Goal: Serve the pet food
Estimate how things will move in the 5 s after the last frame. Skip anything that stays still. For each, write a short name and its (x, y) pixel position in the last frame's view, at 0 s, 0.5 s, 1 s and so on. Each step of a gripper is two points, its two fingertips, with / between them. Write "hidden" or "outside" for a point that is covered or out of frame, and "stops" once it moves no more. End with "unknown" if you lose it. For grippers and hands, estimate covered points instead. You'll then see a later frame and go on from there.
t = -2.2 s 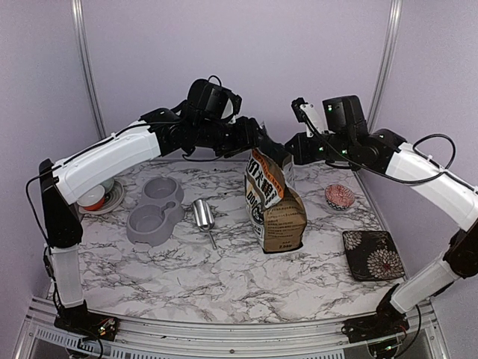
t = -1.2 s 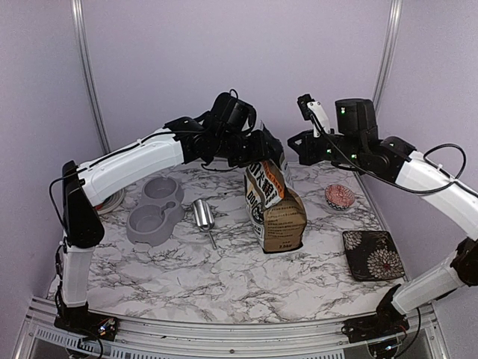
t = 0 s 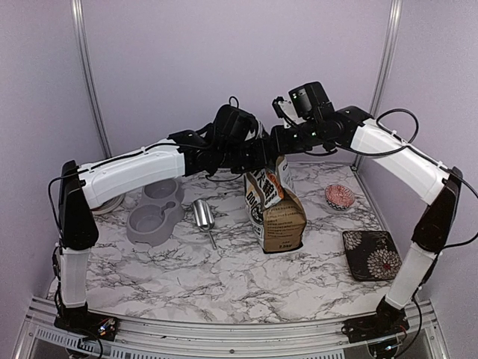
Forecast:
brown dog food bag: (273, 197) (273, 197) (277, 197) (279, 197) (274, 200) (269, 203) (266, 204) (271, 204) (276, 202) stops
robot's left gripper: (267, 160)/(267, 160) (264, 159)/(264, 159) (261, 156)/(261, 156) (278, 151)/(278, 151) (281, 160)/(281, 160) (230, 172)/(230, 172) (215, 169)/(219, 168) (208, 158)/(225, 155) (187, 195)/(210, 194) (196, 224)/(218, 222) (200, 236)/(220, 234)
robot's right gripper: (267, 147)/(276, 146) (274, 146)/(274, 146) (279, 145)/(280, 145) (301, 139)/(301, 139) (303, 141)/(303, 141) (267, 150)/(268, 150) (257, 148)/(257, 148) (270, 146)/(270, 146) (291, 117)/(299, 115) (292, 104)/(307, 101) (290, 125)/(305, 120)

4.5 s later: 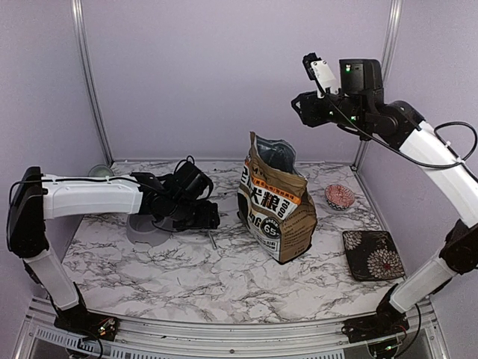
metal scoop: (204, 218) (204, 218) hidden hidden hidden hidden (197, 202) (191, 188) (191, 176) (196, 174) (200, 177)
robot's left gripper: (196, 224)/(218, 222) (200, 236)/(220, 234) (203, 236)/(218, 233) (206, 240)/(216, 238) (210, 236)/(212, 236) (199, 236)/(201, 235) (194, 227)/(196, 227) (184, 215)/(186, 216) (181, 198)/(184, 199) (183, 193)/(184, 195) (182, 193)/(183, 195)
robot's right gripper: (292, 104)/(307, 101) (290, 125)/(305, 120) (294, 119)/(310, 115) (291, 123)/(306, 119) (284, 124)/(300, 119) (284, 115)/(300, 111) (279, 112)/(295, 108) (263, 111)/(276, 104) (229, 140)/(239, 131) (215, 155)/(224, 147) (210, 160)/(214, 158)

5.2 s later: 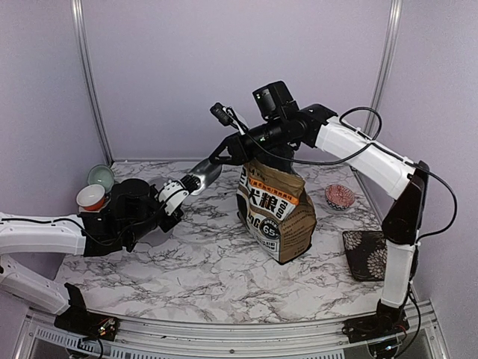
metal scoop: (202, 178) (204, 180) (207, 184) (205, 180) (203, 176) (207, 169) (220, 160) (226, 149) (227, 150) (225, 152) (224, 153)
robot's left gripper: (182, 193)/(184, 195) (184, 194)/(185, 196) (186, 197)/(187, 199) (186, 198)/(188, 200) (177, 182)/(194, 206) (161, 171)/(185, 198) (158, 155)/(172, 177) (183, 162)/(186, 178) (186, 157)/(187, 168) (189, 158)/(191, 165) (189, 158)/(191, 164)
robot's right gripper: (210, 162)/(213, 160) (212, 168)/(217, 165) (216, 174)/(219, 172) (220, 176)/(220, 176) (217, 175)/(218, 175) (219, 153)/(219, 153) (241, 148)/(241, 148) (252, 136)/(252, 136) (252, 138)/(252, 137) (249, 141)/(249, 140) (247, 143)/(247, 143)

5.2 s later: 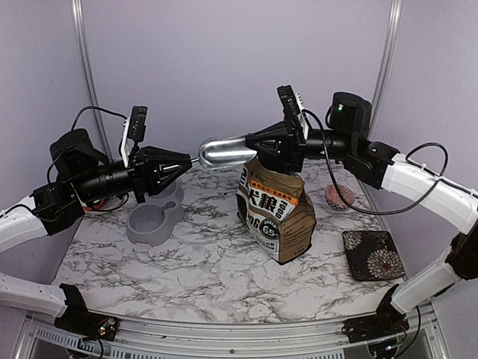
metal scoop: (223, 153) (218, 155) (203, 155) (193, 140) (200, 126) (200, 127) (191, 130) (192, 141) (193, 145) (194, 146) (193, 149)
robot's left gripper: (189, 158)/(190, 162) (189, 161)/(190, 163) (169, 164)/(171, 166) (167, 136)/(169, 137) (167, 133)/(168, 133) (168, 136)/(168, 136) (153, 138)/(154, 139) (158, 150)/(159, 150) (160, 153)/(160, 154) stops
robot's right gripper: (246, 143)/(246, 142) (244, 142)/(245, 137) (251, 125)/(262, 117) (233, 116)/(243, 109) (246, 157)/(249, 147) (250, 136)/(254, 127) (277, 117)/(293, 115) (274, 155)/(288, 155) (289, 163)/(293, 163) (291, 159)/(301, 158) (286, 163)/(291, 162)

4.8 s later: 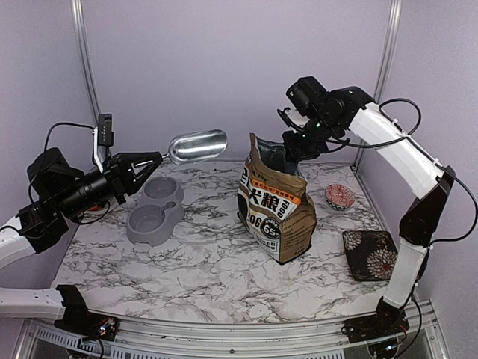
brown dog food bag: (276, 202) (277, 201) (280, 200) (292, 197) (296, 197) (285, 204) (270, 214) (258, 227) (251, 237) (248, 243) (246, 246)
metal scoop: (193, 148) (193, 149) (201, 156) (210, 157) (212, 154) (198, 158) (178, 172) (165, 193) (168, 222) (172, 244) (178, 257)
robot's left gripper: (160, 156)/(161, 157) (159, 157)/(160, 158) (170, 163)/(171, 164) (179, 160)/(180, 161) (183, 160)/(185, 161) (166, 161)/(167, 162) (145, 180)/(146, 181) (134, 198)/(135, 198) (140, 225)/(141, 225) (145, 245)/(146, 245) (153, 257)/(155, 256)
robot's right gripper: (287, 160)/(294, 158) (288, 162)/(288, 162) (297, 158)/(297, 158) (310, 153)/(310, 153) (316, 152)/(316, 152) (289, 162)/(289, 162) (257, 179)/(257, 179) (225, 205)/(225, 205) (214, 225)/(214, 225) (213, 229)/(214, 229) (211, 240)/(212, 240)

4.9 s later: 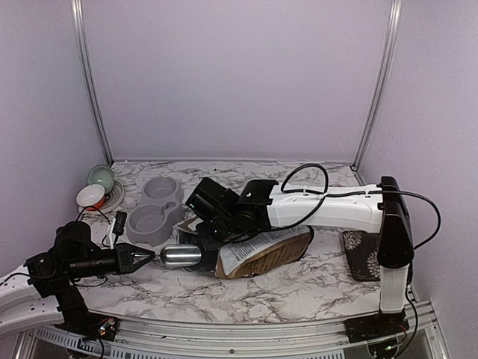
brown dog food bag: (246, 245) (246, 246) (249, 246) (255, 243) (257, 242) (254, 244) (251, 243) (249, 243) stops
metal scoop: (177, 257) (180, 260) (183, 260) (190, 258) (196, 261) (196, 267) (196, 260) (196, 253) (197, 249) (200, 251) (203, 253)
robot's left gripper: (152, 255)/(154, 255) (156, 259)/(158, 259) (158, 263)/(160, 262) (167, 260)/(169, 260) (174, 264)/(176, 263) (171, 267)/(172, 266) (170, 260)/(172, 259) (174, 253)/(176, 252) (175, 250)/(177, 249) (179, 253)/(181, 253) (181, 254)/(183, 254)
robot's right gripper: (212, 237)/(212, 237) (211, 244)/(211, 243) (215, 246)/(215, 246) (230, 242)/(230, 242) (223, 240)/(223, 240) (215, 250)/(215, 250) (211, 244)/(211, 244) stops

